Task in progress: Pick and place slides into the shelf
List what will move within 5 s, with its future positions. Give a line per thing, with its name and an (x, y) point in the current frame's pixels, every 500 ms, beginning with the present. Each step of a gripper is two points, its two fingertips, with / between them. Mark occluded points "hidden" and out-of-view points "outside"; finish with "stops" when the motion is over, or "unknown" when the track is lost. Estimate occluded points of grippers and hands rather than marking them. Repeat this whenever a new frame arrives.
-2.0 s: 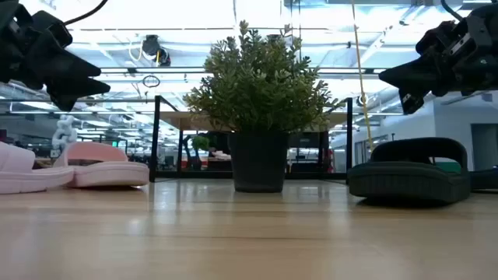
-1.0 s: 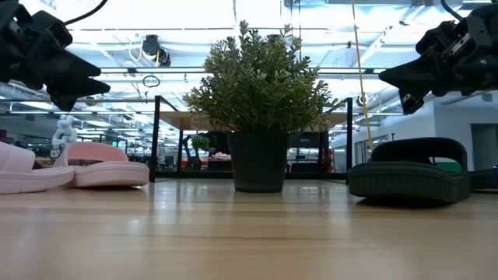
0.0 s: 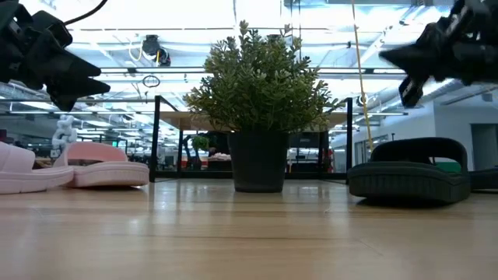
robot's left gripper: (108, 87)/(98, 72) (108, 87)/(99, 72) (114, 35)/(103, 13) outside outside outside (82, 31)/(90, 18) (94, 50)/(104, 43) (82, 71)/(89, 70) outside outside
robot's right gripper: (380, 58)/(380, 58) outside outside outside outside outside outside outside stops

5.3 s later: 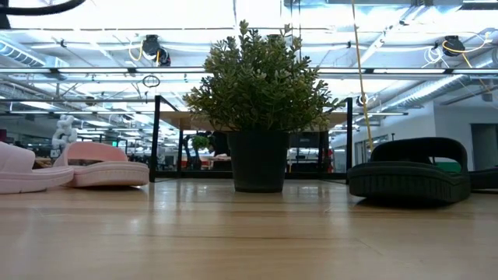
pink slide sandal: (19, 171) (19, 171) (19, 171) (19, 171) (19, 171) (10, 129) (25, 80) (119, 28) (163, 59) (198, 84) (198, 88)
robot's left gripper: outside outside outside outside outside outside outside (137, 1)/(137, 1) (197, 23)/(197, 23) (207, 77)/(207, 77) (207, 80)/(207, 80)

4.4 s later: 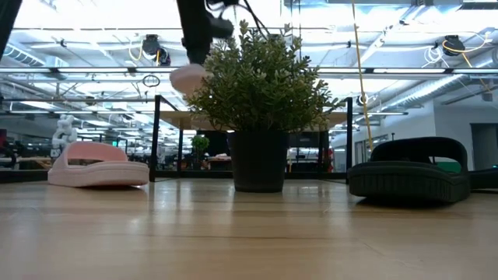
pink slide sandal: (198, 83) (198, 88) (196, 92) (192, 93) (192, 98) stops
robot's left gripper: (205, 72)/(205, 72) (207, 80)/(207, 80) (208, 80)/(208, 80) (200, 84)/(200, 84) (200, 91)/(200, 91) (198, 100)/(198, 100) (198, 99)/(198, 100) (201, 97)/(200, 101) (205, 85)/(205, 92) (206, 79)/(206, 85) (201, 83)/(201, 89)

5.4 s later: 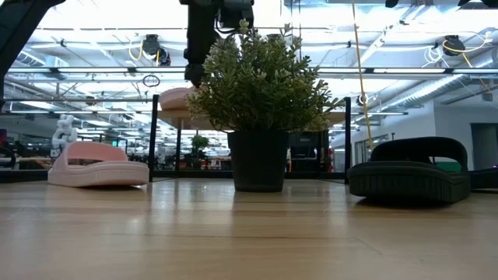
robot's left gripper: (199, 84)/(199, 90) (199, 85)/(199, 91) (198, 85)/(198, 91) (194, 82)/(194, 87) (206, 81)/(205, 85) (209, 83)/(208, 87) (211, 84)/(209, 88) (210, 83)/(209, 87) (204, 89)/(203, 93) (198, 96)/(196, 102) (200, 100)/(199, 105)

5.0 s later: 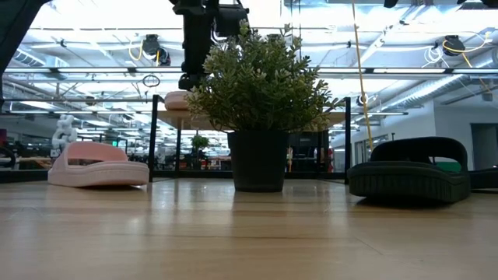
robot's left gripper: (200, 100)/(199, 105) (197, 103)/(196, 108) (196, 107)/(196, 107) (195, 104)/(195, 104) (190, 100)/(190, 100) (195, 93)/(195, 93) (198, 84)/(197, 89) (207, 78)/(205, 85) (214, 80)/(210, 86) (212, 84)/(209, 90) (209, 95)/(205, 103)

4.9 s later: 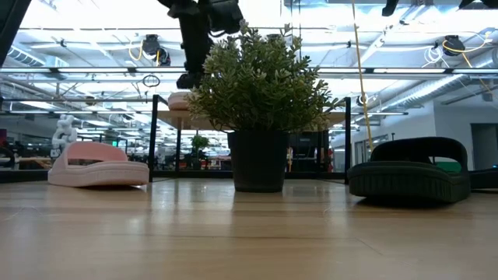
pink slide sandal: (191, 101) (191, 101) (191, 100) (190, 99) (186, 92) (189, 91) (188, 96) (186, 96) (186, 97) (183, 102) (184, 102)
robot's left gripper: (209, 94)/(206, 102) (204, 102)/(201, 109) (204, 108)/(204, 109) (203, 107)/(203, 107) (198, 90)/(198, 90) (200, 88)/(200, 88) (199, 94)/(199, 94) (199, 95)/(199, 95) (198, 97)/(198, 97) (195, 105)/(195, 105) (196, 104)/(197, 107)

